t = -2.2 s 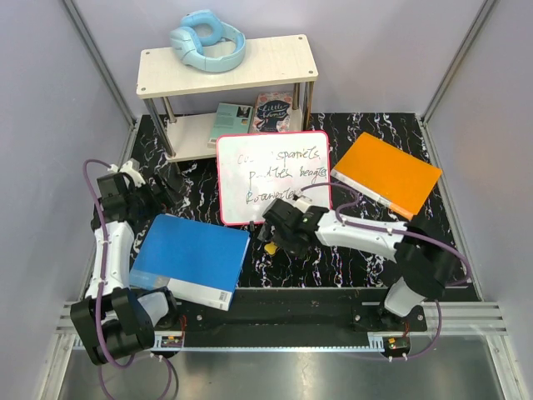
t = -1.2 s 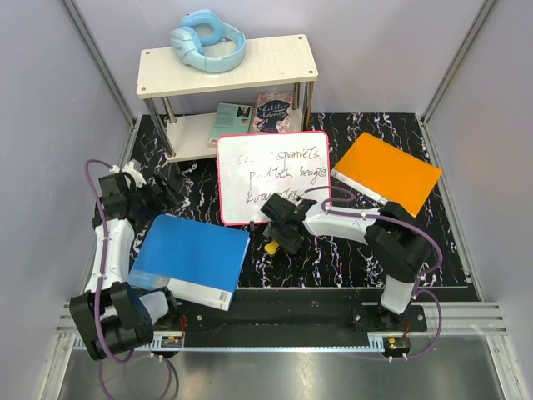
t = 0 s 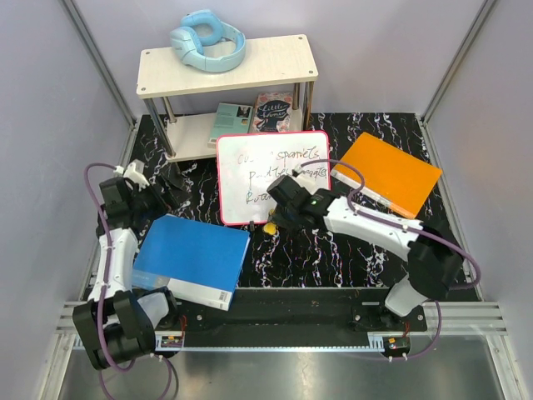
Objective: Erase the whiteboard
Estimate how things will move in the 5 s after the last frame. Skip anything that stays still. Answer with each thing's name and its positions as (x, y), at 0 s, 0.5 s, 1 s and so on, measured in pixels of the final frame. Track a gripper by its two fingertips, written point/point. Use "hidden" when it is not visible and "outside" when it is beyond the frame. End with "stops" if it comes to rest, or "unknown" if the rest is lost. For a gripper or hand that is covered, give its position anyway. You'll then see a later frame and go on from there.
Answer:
yellow bone-shaped eraser: (272, 222) (292, 195) (311, 176) (319, 171) (320, 170) (317, 168) (285, 168) (240, 164) (244, 163) (290, 158) (321, 164)
robot's left gripper: (171, 205)/(190, 194) (205, 190)/(220, 182) (226, 177)/(233, 173) (235, 176)/(236, 176) (238, 174)/(238, 174) (237, 174)/(238, 174) (236, 174)/(237, 174) (234, 176)/(235, 176) (234, 176)/(236, 176) (237, 175)/(239, 174) (239, 173)/(241, 173)
robot's right gripper: (273, 220)/(276, 221) (296, 194)/(300, 195) (311, 171)/(315, 172) (319, 172)/(323, 172) (322, 167)/(325, 167) (320, 167)/(324, 167) (288, 168)/(291, 167) (235, 164)/(238, 162) (242, 163)/(246, 161) (293, 155)/(297, 154) (323, 158)/(326, 158)

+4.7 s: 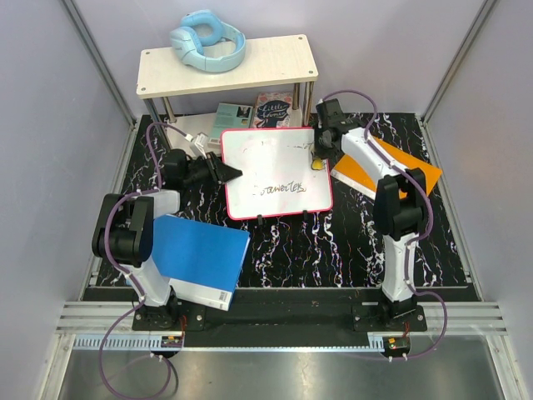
yellow bone-shaped eraser: (316, 158) (325, 169) (310, 180) (259, 186) (244, 189) (246, 193) (256, 200) (289, 193) (322, 189) (329, 164) (332, 151)
robot's right gripper: (317, 158)/(321, 158) (326, 167)/(329, 167) (314, 181)/(317, 181) (254, 187)/(257, 185) (244, 190)/(247, 188) (245, 192)/(249, 190) (254, 200)/(258, 198) (277, 196)/(281, 194) (332, 189)/(336, 188) (330, 167)/(333, 167) (335, 146)/(339, 146)

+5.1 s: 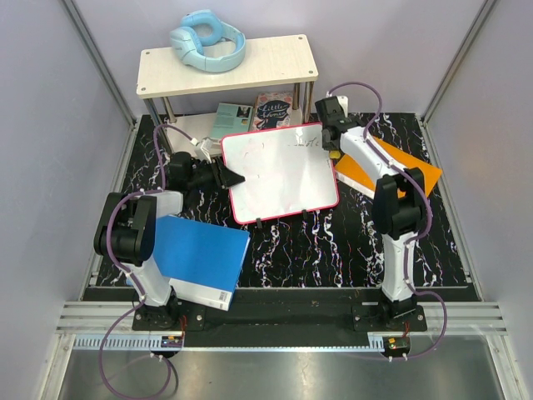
yellow bone-shaped eraser: (333, 149) (331, 163) (329, 152) (331, 157) (321, 136) (308, 143) (284, 148) (309, 147) (321, 147) (316, 145) (264, 140)
robot's right gripper: (334, 147)/(338, 147) (333, 163)/(336, 163) (330, 147)/(334, 147) (332, 152)/(336, 152) (321, 124)/(324, 124) (310, 138)/(313, 138) (280, 141)/(283, 141) (315, 140)/(319, 141) (324, 140)/(327, 141) (320, 139)/(324, 140) (256, 137)/(260, 137)

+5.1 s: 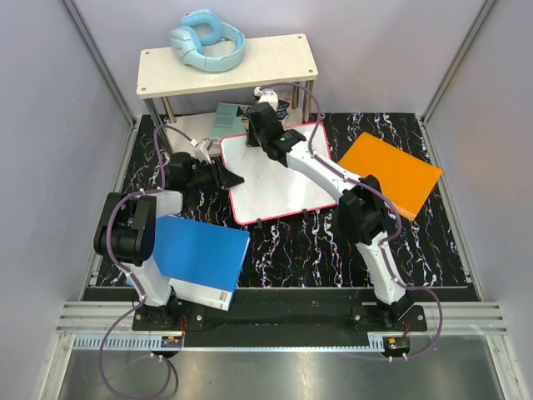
yellow bone-shaped eraser: (252, 139) (242, 152) (251, 166) (259, 175) (286, 197) (316, 239) (325, 239) (320, 219) (318, 211) stops
robot's left gripper: (239, 180)/(243, 180) (239, 181)/(243, 180) (239, 181)/(243, 181) (239, 182)/(243, 181) (240, 181)/(243, 181) (238, 181)/(242, 180) (234, 183)/(239, 183) (227, 185)/(233, 186) (217, 185)/(228, 187) (200, 179)/(223, 183) (185, 172)/(212, 175)
robot's right gripper: (251, 135)/(254, 135) (242, 144)/(246, 143) (248, 160)/(251, 160) (258, 172)/(261, 171) (288, 191)/(292, 190) (314, 238)/(317, 237) (304, 245)/(332, 238) (305, 204)/(334, 202) (316, 197)/(344, 197) (317, 206)/(346, 206) (322, 194)/(351, 196)

